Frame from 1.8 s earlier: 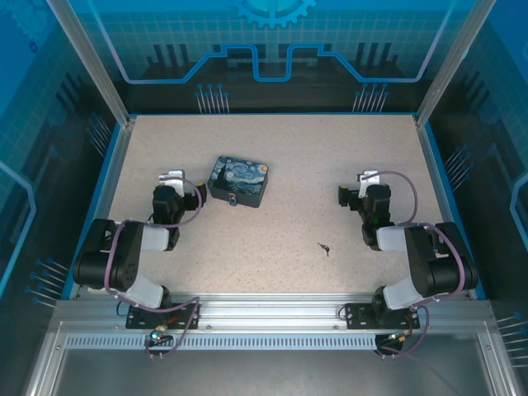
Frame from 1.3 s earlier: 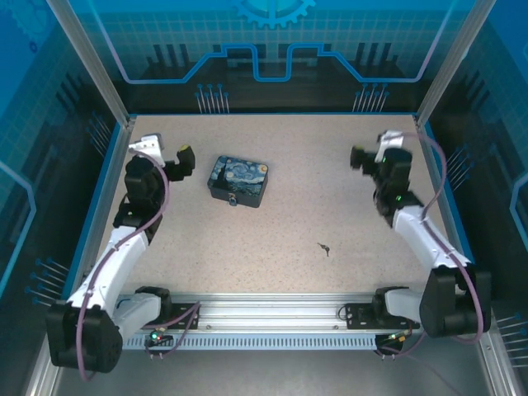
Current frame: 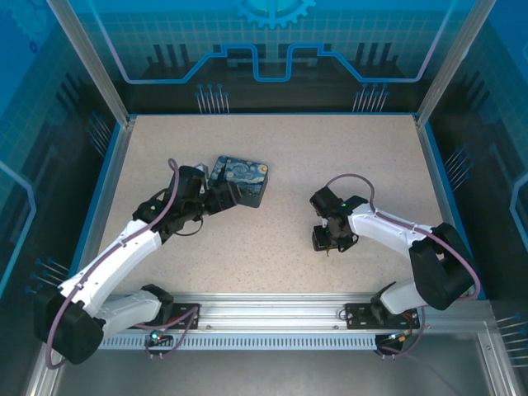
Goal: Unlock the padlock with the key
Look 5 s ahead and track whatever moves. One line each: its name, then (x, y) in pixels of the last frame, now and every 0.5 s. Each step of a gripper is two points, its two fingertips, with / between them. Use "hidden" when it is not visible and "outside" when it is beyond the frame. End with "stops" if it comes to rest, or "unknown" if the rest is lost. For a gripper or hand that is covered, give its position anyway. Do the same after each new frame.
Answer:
small keys on a ring: (325, 248) (325, 248) (325, 248) hidden hidden (288, 210) (282, 205) stops
robot's left gripper: (210, 203)/(235, 194) (215, 200)/(240, 190) (217, 198)/(242, 188) (218, 200)/(243, 189) (237, 198)/(259, 189) (258, 205)/(274, 190) (270, 211)/(277, 193) (280, 206)/(283, 194) (280, 204)/(282, 195) (278, 200)/(279, 195) (277, 198)/(277, 198)
robot's right gripper: (320, 246)/(333, 245) (320, 248)/(332, 247) (320, 249)/(329, 248) (323, 248)/(324, 248) (300, 222)/(300, 222) (287, 208)/(288, 208) (279, 202)/(280, 202) (277, 204)/(278, 204) (279, 206)/(280, 206) stops

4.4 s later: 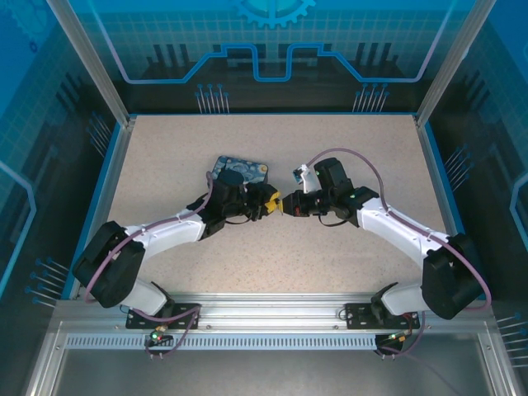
small keys on a ring: (280, 205) (280, 205) (280, 192) (274, 178) (270, 174) (270, 172) stops
robot's left gripper: (278, 201)/(279, 194) (277, 198)/(277, 198) (276, 187)/(277, 187) (270, 169)/(270, 169) (267, 165)/(267, 165) (268, 164)/(268, 164) (268, 165)/(268, 165) (267, 165)/(267, 165) (265, 164)/(265, 164) (256, 168)/(262, 162) (259, 165)/(263, 161)
robot's right gripper: (280, 207)/(281, 208) (281, 207)/(281, 207) (289, 192)/(299, 196) (289, 182)/(293, 189) (280, 175)/(283, 182) (274, 169)/(276, 174) (273, 169)/(274, 173) (271, 171)/(272, 173) (270, 171)/(270, 171) (273, 170)/(273, 171) (275, 169)/(275, 169)

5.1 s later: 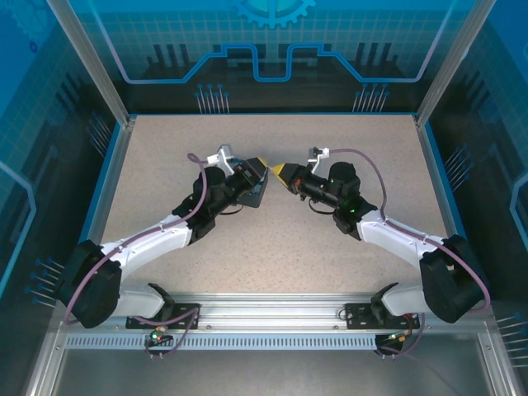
small keys on a ring: (270, 169) (270, 170) (270, 170) (271, 170) (271, 170) (271, 171) (274, 173) (279, 174) (289, 178) (293, 184) (291, 183)
Starry Night tin box: (238, 181) (238, 181) (238, 181) (238, 181) (238, 181) (238, 181) (238, 181) (238, 181) (238, 181) (244, 183) (253, 186)
small padlock: hidden hidden hidden hidden hidden hidden hidden hidden (233, 200) (240, 203) (252, 207)
robot's left gripper: (261, 166)/(265, 162) (266, 163)/(267, 161) (266, 162)/(267, 162) (268, 164)/(269, 163) (268, 164)/(268, 164) (268, 164)/(268, 164) (270, 165)/(270, 165) (246, 166)/(259, 152) (207, 159)/(229, 146) (208, 169)/(231, 160) (230, 187)/(252, 178)
robot's right gripper: (275, 169)/(275, 170) (274, 170)/(274, 171) (274, 170)/(274, 171) (274, 170)/(274, 172) (274, 170)/(275, 172) (276, 171)/(276, 171) (278, 173)/(278, 173) (282, 172)/(282, 173) (293, 176)/(293, 176) (296, 181)/(296, 182) (294, 181)/(295, 182)

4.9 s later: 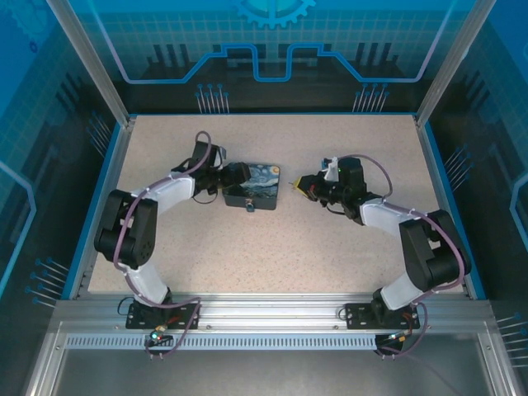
small keys on a ring: (292, 186) (285, 172) (278, 181) hidden hidden hidden hidden hidden hidden hidden hidden
robot's left gripper: (225, 185)/(247, 176) (214, 195)/(236, 183) (239, 213)/(261, 210) (251, 214)/(273, 217) (253, 210)/(276, 216) (261, 208)/(281, 214) (258, 204)/(276, 203) (261, 205)/(274, 204) (260, 208)/(272, 207) stops
robot's right gripper: (295, 184)/(295, 185) (288, 169)/(288, 169) (280, 180)/(280, 180) stops

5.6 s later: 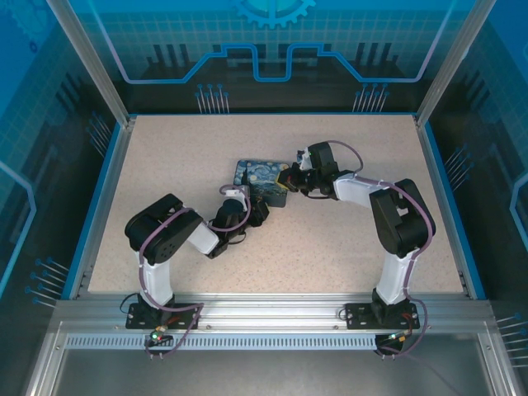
small keys on a ring: hidden hidden hidden hidden hidden hidden hidden (285, 171) (284, 187) (282, 203) (283, 199)
small padlock: hidden hidden hidden hidden hidden hidden hidden (263, 196) (265, 190) (266, 184) (268, 184)
robot's left gripper: (261, 207)/(267, 206) (262, 207)/(265, 207) (261, 207)/(265, 206) (261, 206)/(265, 204) (263, 205)/(266, 204) (263, 208)/(265, 207) (263, 210)/(265, 209) (266, 203)/(267, 202) (269, 195)/(270, 193) (271, 191)/(272, 190) (273, 191)/(274, 190)
robot's right gripper: (276, 181)/(277, 182) (276, 181)/(277, 181) (276, 181)/(277, 181) (277, 181)/(277, 182) (276, 182)/(277, 182) (276, 182)/(276, 183) (274, 181)/(274, 181) (289, 169)/(289, 170) (292, 204)/(293, 205) (286, 202)/(286, 203) (286, 200)/(286, 200)

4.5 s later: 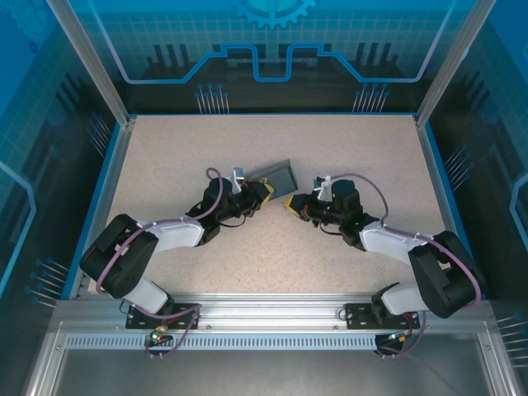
small keys on a ring: (282, 203) (283, 199) (282, 197) (281, 196) (279, 195) (279, 195) (280, 195) (279, 194) (277, 192) (275, 189) (274, 187)
robot's right gripper: (286, 203)/(286, 203) (286, 200)/(286, 200) (286, 200)/(286, 200) (284, 194)/(285, 195) (284, 195)/(284, 195) (283, 194)/(283, 195) (284, 195)/(284, 195) (284, 193)/(284, 193) (282, 192)/(283, 192) (280, 190)/(280, 191) (277, 189)/(277, 189)

